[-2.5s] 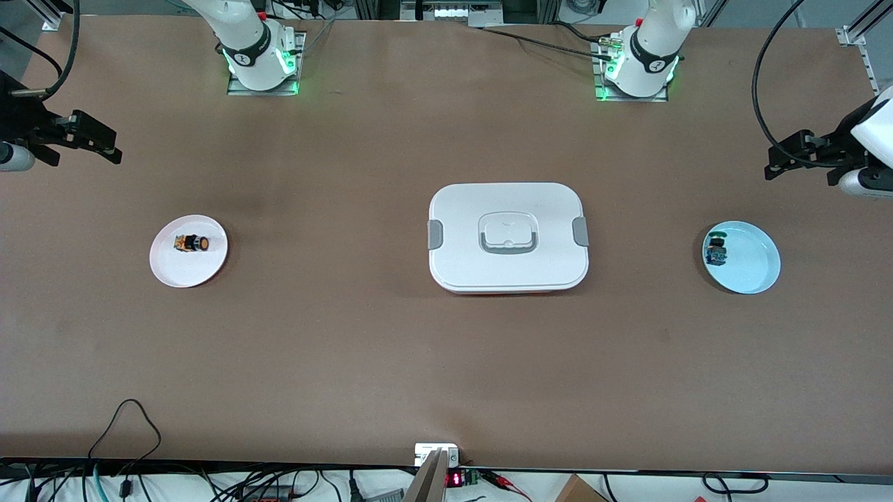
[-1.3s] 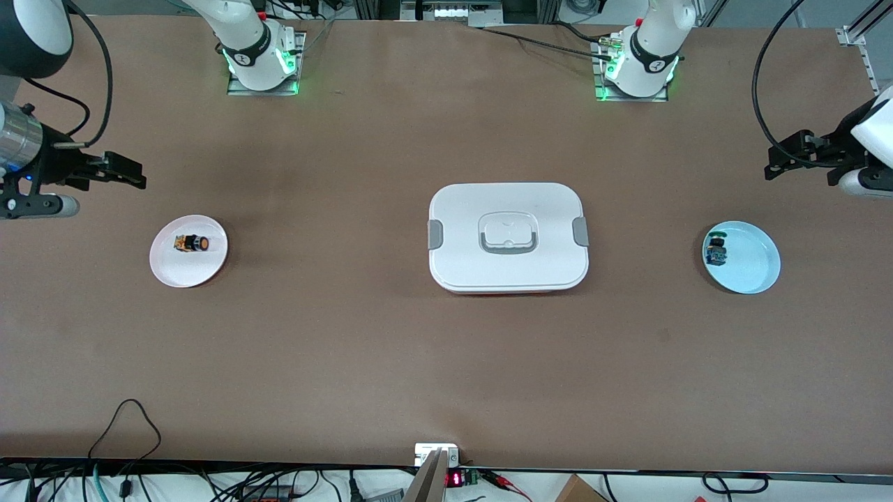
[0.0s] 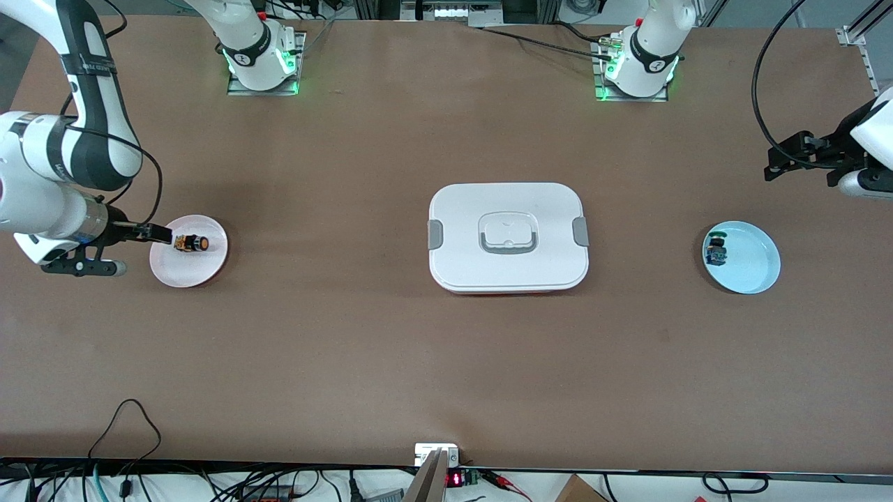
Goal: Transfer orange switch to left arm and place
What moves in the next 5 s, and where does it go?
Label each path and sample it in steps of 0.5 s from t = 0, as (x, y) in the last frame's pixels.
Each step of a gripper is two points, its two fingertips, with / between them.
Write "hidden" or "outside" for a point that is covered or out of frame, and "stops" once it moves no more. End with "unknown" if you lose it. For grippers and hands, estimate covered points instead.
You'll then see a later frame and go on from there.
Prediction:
robot's right gripper: (125, 237)/(167, 240) (148, 234)/(187, 232) (160, 250)/(198, 248) (165, 251)/(202, 249) (166, 251)/(202, 249) (168, 252)/(204, 250) (167, 252)/(203, 251) (167, 248)/(203, 246) stops

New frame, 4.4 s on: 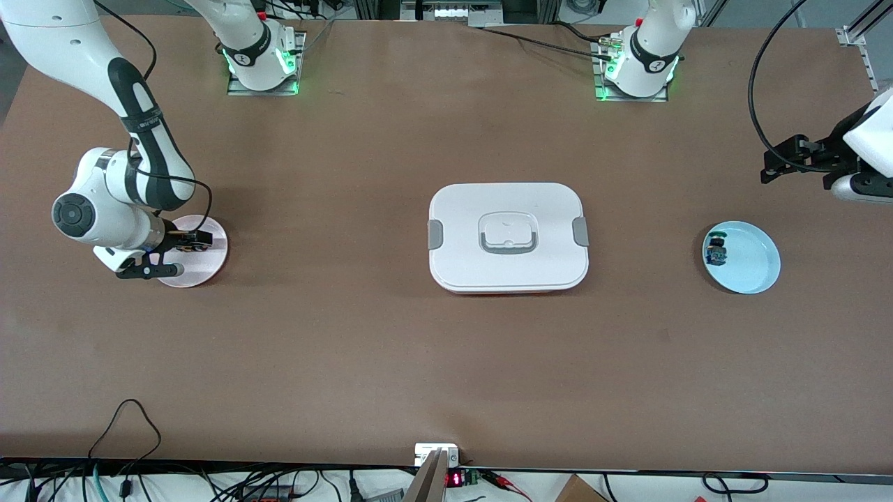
orange and black switch: (194, 240) (197, 240) (195, 240) (193, 239) (192, 237) (191, 235) (186, 236) (183, 239) (209, 235) (281, 204) (365, 149)
robot's left gripper: (764, 179)/(821, 184) (764, 179)/(821, 184) (764, 179)/(821, 184) (764, 179)/(821, 184) (764, 179)/(821, 185) (764, 181)/(821, 186) (763, 183)/(820, 189) (768, 184)/(825, 189) (776, 191)/(836, 196) (745, 160)/(787, 173) (713, 146)/(713, 163)
robot's right gripper: (171, 244)/(206, 243) (173, 244)/(208, 243) (170, 243)/(205, 242) (173, 244)/(206, 243) (179, 245)/(205, 244) (176, 242)/(203, 241) (172, 241)/(200, 238) (162, 249)/(193, 243) (190, 254)/(222, 240) (261, 225)/(289, 202) (367, 173)/(385, 134)

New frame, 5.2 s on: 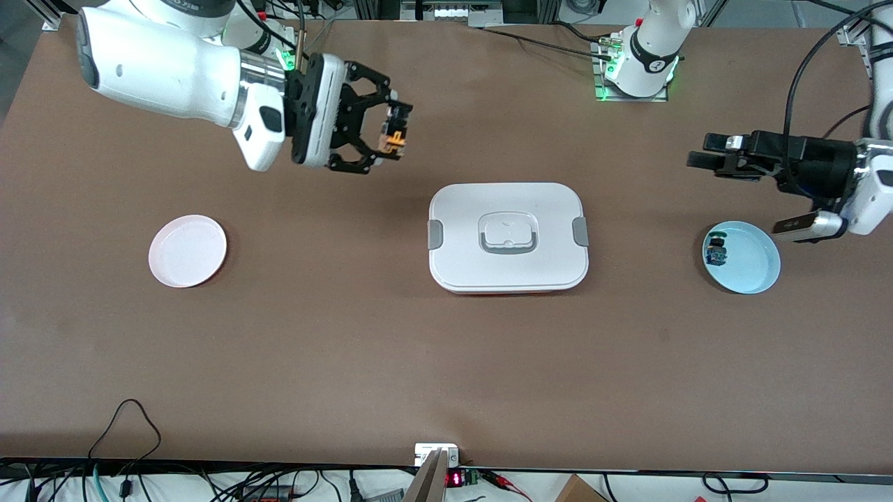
orange and black switch: (396, 127) (428, 112) (450, 112) (464, 117) (478, 121) (488, 122) (488, 123) (491, 122) (526, 129) (617, 159) (697, 197)
robot's left gripper: (703, 141)/(689, 157) (629, 157)/(619, 160) (532, 158)/(530, 159) (511, 136)/(514, 150) (495, 125)/(501, 142) (487, 122)/(494, 138) (482, 128)/(485, 135) (483, 129)/(486, 136) (517, 126)/(521, 134) (609, 165)/(614, 171) (693, 201)/(708, 205)
robot's right gripper: (396, 156)/(407, 112) (436, 135)/(433, 89) (464, 135)/(460, 89) (482, 146)/(483, 99) (487, 150)/(491, 103) (496, 149)/(500, 103) (496, 149)/(500, 103) (493, 152)/(498, 98) (488, 154)/(494, 92) (454, 171)/(464, 108) (399, 176)/(401, 112)

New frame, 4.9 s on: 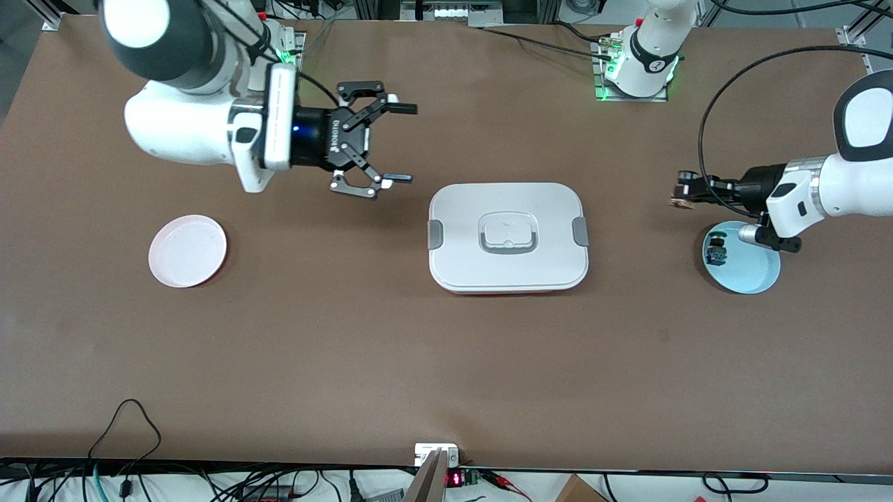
orange and black switch: (684, 190) (745, 226) (755, 248) (759, 258) stops
robot's left gripper: (675, 193)/(688, 198) (736, 228)/(753, 231) (746, 251)/(763, 253) (745, 262)/(762, 264) (751, 267)/(770, 270) (748, 272)/(790, 277) (760, 282)/(808, 288) (760, 266)/(816, 274) (762, 220)/(819, 225) (771, 185)/(827, 187) (767, 169)/(822, 172)
robot's right gripper: (413, 176)/(417, 112) (357, 176)/(353, 113) (312, 174)/(305, 116) (289, 180)/(295, 135) (234, 194)/(262, 168) (158, 197)/(201, 187) (88, 199)/(142, 195) (88, 200)/(140, 199) (93, 187)/(144, 187) (84, 184)/(136, 183) (73, 177)/(126, 177)

